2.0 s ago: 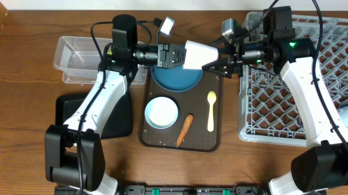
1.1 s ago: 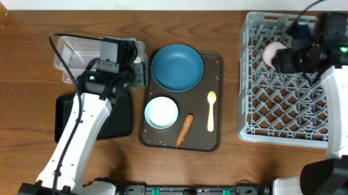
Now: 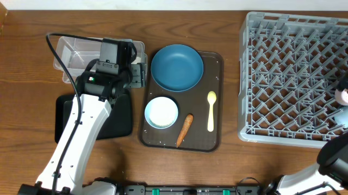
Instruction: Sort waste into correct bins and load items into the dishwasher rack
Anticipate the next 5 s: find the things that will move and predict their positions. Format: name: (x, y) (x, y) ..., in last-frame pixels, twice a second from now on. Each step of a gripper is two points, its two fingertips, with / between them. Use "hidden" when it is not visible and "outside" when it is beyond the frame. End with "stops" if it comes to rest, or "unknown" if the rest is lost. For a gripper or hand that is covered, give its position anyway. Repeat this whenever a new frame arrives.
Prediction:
pale pink cup: (345, 96) (341, 96) (337, 97) stops
robot's right gripper: (345, 89)/outside (331, 89)/outside (328, 73)/outside (248, 54)/(275, 56) (203, 81)/(225, 77) (201, 92)/(221, 89) (202, 97)/(222, 95) (199, 99)/(219, 97) (203, 99)/(216, 98) (205, 99)/(215, 98) (206, 100)/(214, 99)

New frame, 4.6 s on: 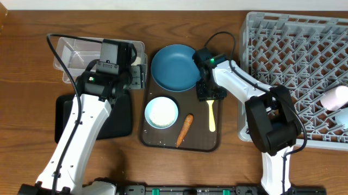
yellow spoon: (211, 111) (211, 111) (214, 110) (230, 101) (248, 97) (251, 111) stops
robot's left gripper: (122, 72)/(142, 73) (122, 72)/(142, 73) (122, 72)/(142, 73) (122, 72)/(142, 73) (122, 72)/(142, 73) (122, 72)/(142, 73) (121, 71)/(143, 72) (144, 64)/(165, 67) (121, 77)/(143, 78) (103, 82)/(126, 79) (103, 82)/(126, 79)
robot's right gripper: (205, 99)/(215, 98) (206, 100)/(214, 99) (208, 101)/(214, 100) (222, 82)/(229, 82) (251, 76)/(258, 76) (252, 86)/(258, 86) (250, 86)/(262, 86) (264, 73)/(282, 76) (222, 49)/(241, 45) (198, 67)/(209, 65) (205, 69)/(205, 69)

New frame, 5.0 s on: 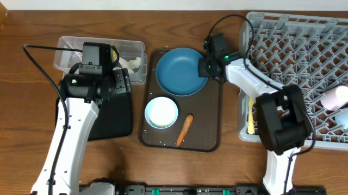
dark blue plate: (182, 72) (244, 40) (310, 26) (347, 28) hidden hidden hidden (335, 56) (331, 59) stops
robot's left gripper: (103, 82)/(126, 79) (103, 82)/(126, 79) (103, 82)/(126, 79) (103, 82)/(126, 79) (103, 80)/(126, 77) (103, 80)/(126, 76) (103, 80)/(126, 76) (103, 80)/(126, 76) (103, 80)/(126, 77) (116, 83)/(138, 81) (155, 95)/(176, 96)
robot's right gripper: (206, 68)/(206, 68) (256, 34)/(256, 34) outside outside outside outside outside (313, 45)/(343, 42) (265, 63)/(287, 61) (230, 69)/(253, 63) (233, 68)/(257, 62)

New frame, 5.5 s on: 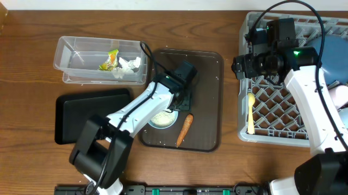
light blue bowl: (162, 113) (161, 109) (160, 105) (145, 99) (121, 97) (111, 99) (109, 98) (108, 99) (106, 100) (102, 97) (110, 96)
white rice: (162, 113) (162, 110) (161, 106) (147, 100) (120, 99) (107, 107) (105, 114) stops
robot's left gripper: (171, 104)/(187, 105) (172, 106)/(184, 108) (177, 107)/(178, 107) (170, 97)/(170, 97) (133, 85)/(133, 85) (113, 94)/(113, 94) (107, 93)/(107, 93) (106, 92)/(106, 92) (99, 91)/(99, 90) (98, 90)/(98, 90) (101, 88)/(101, 88)

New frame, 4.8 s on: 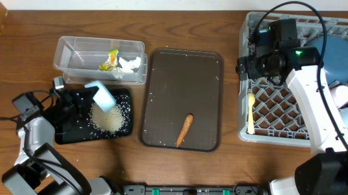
light blue bowl: (101, 96) (123, 96) (144, 96) (157, 88) (158, 87) (159, 87) (159, 87) (162, 87) (165, 88) (173, 85) (205, 65)
robot's left gripper: (98, 89)/(98, 88) (122, 87)/(123, 87) (160, 92)/(160, 92) (171, 90)/(172, 90) (167, 90)/(174, 92) (160, 85)/(172, 87) (123, 95)/(136, 94) (110, 100)/(124, 98) stops
robot's right gripper: (237, 70)/(262, 65) (237, 70)/(262, 65) (238, 70)/(263, 65) (238, 70)/(263, 65) (238, 70)/(263, 65) (238, 69)/(264, 64) (217, 62)/(241, 55) (172, 82)/(184, 76) (176, 85)/(183, 83) (181, 84)/(181, 84) (226, 48)/(226, 48)

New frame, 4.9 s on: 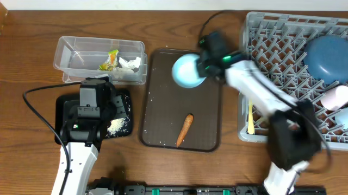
light blue bowl: (189, 71) (269, 39) (281, 45) (292, 51) (303, 57) (295, 55) hidden hidden hidden hidden hidden
robot's left gripper: (110, 100)/(124, 98) (110, 98)/(124, 96) (110, 98)/(124, 95) (110, 98)/(124, 95) (110, 98)/(124, 95) (110, 98)/(124, 95) (109, 98)/(125, 95) (139, 101)/(155, 103) (178, 114)/(191, 123) (182, 116)/(194, 126) (184, 117)/(193, 124)
robot's right gripper: (208, 62)/(208, 62) (299, 31)/(299, 31) (340, 37)/(340, 37) (332, 54)/(332, 54) (313, 54)/(316, 53) (283, 58)/(296, 52) (259, 61)/(287, 52) (236, 64)/(262, 56) (235, 64)/(260, 56) stops

